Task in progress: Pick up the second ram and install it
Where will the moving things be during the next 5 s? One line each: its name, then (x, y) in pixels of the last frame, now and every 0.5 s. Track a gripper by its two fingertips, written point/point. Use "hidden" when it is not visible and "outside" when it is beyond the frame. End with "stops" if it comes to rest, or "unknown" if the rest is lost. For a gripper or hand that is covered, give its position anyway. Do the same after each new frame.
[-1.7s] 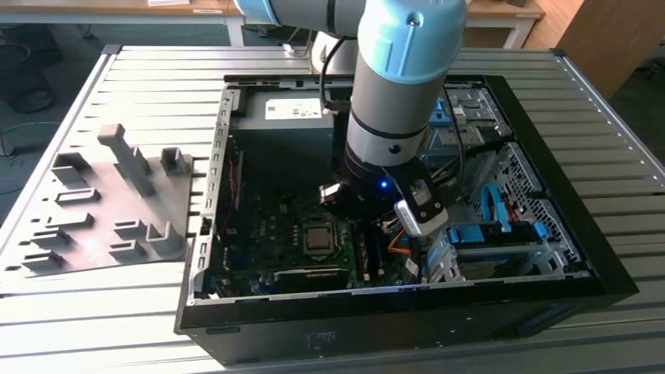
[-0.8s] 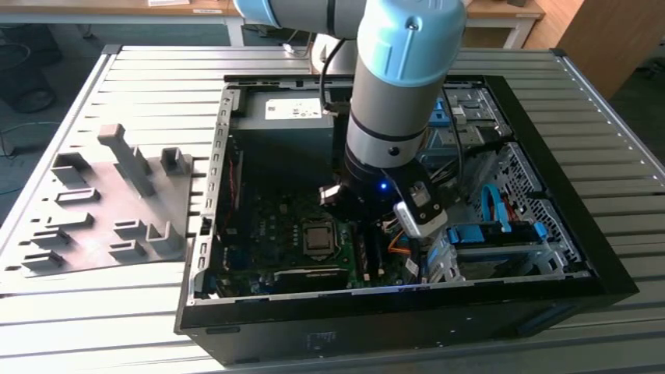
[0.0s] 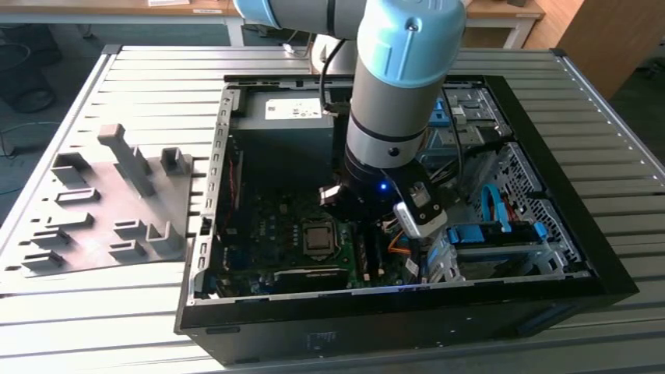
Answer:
gripper: (366, 229)/(363, 230) (368, 229)/(361, 230) (369, 225)/(361, 226) (370, 217)/(363, 217) (368, 210)/(368, 210) (368, 209)/(368, 209) (368, 209)/(368, 209) (368, 209)/(368, 209) (367, 209)/(367, 209) (365, 204)/(365, 204) (363, 199)/(363, 199)

